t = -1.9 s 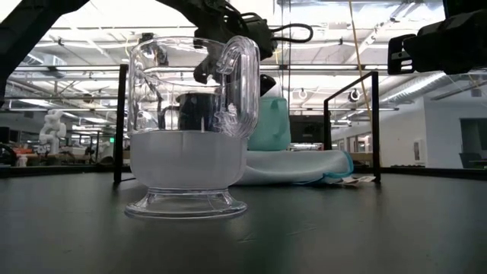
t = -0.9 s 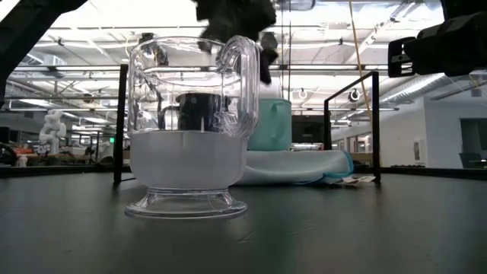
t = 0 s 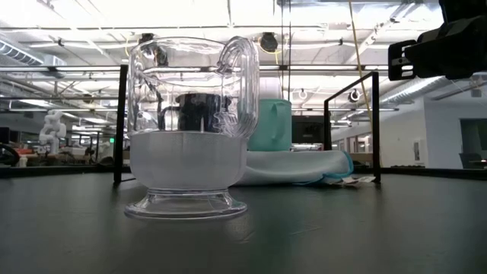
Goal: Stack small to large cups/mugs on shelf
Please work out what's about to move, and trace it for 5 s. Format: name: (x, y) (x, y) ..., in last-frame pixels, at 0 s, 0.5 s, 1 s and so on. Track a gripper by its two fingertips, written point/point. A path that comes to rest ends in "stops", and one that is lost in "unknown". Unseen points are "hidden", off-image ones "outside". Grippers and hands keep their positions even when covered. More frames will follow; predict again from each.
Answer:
left gripper: outside outside (148, 11)/(152, 15) (140, 20)/(144, 23) (134, 27)/(137, 29) (134, 27)/(137, 29) (136, 29)/(139, 32) (137, 33)/(140, 35) (136, 38)/(139, 40) (135, 42)/(138, 45) (135, 43)/(138, 46)
right gripper: (403, 53)/(406, 50) (403, 53)/(406, 50) (403, 53)/(406, 49) outside outside outside outside outside outside (227, 36)/(277, 54) (214, 76)/(258, 102)

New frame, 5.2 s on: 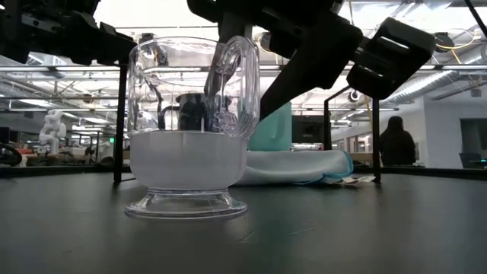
clear footed glass mug: (192, 127) (176, 122) (203, 81) (242, 31) (282, 14) (322, 45) (320, 59) (331, 68) (330, 96) (326, 113) (323, 120)
left gripper: (135, 43)/(138, 46) (135, 44)/(138, 46) (134, 46)/(137, 49) (134, 49)/(136, 52) (133, 51)/(135, 53) (133, 51)/(135, 53) (132, 54)/(135, 56) stops
right gripper: (207, 97)/(248, 126) (215, 98)/(235, 110) outside outside outside (347, 31)/(350, 38) (342, 46)/(345, 52) (345, 55)/(348, 59) (341, 81)/(345, 84) (336, 97)/(341, 99) (333, 103)/(338, 106)

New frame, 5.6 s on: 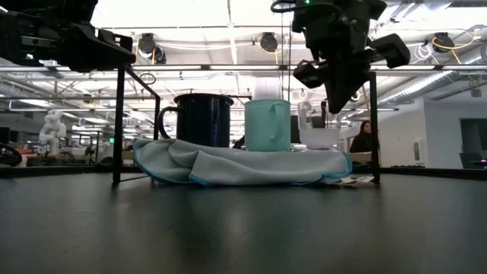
left gripper: (134, 57)/(136, 59) (133, 59)/(135, 62) (132, 61)/(134, 64) (131, 63)/(133, 65) (130, 61)/(132, 64) (129, 56)/(132, 58) (118, 39)/(121, 42) (105, 25)/(108, 29) (99, 29)/(102, 32) (98, 40)/(100, 43) (96, 42)/(98, 45)
right gripper: (330, 111)/(335, 113) (326, 111)/(334, 112) (321, 111)/(333, 110) (318, 108)/(333, 106) (319, 95)/(335, 92) (325, 62)/(335, 60) (350, 27)/(355, 29) (377, 17)/(382, 19) (391, 25)/(395, 23) (388, 43)/(390, 40) (382, 58)/(385, 55)

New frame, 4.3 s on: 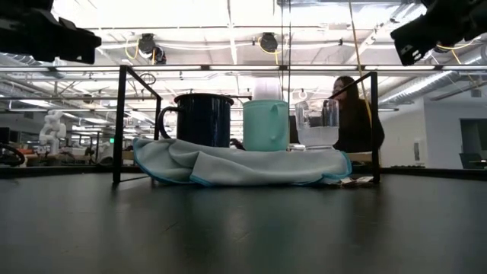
left gripper: (99, 40)/(102, 43) (96, 41)/(98, 44) (95, 44)/(98, 47) stops
right gripper: (390, 35)/(393, 33) (384, 55)/(386, 52) (381, 62)/(383, 59) (378, 69)/(380, 66) stops

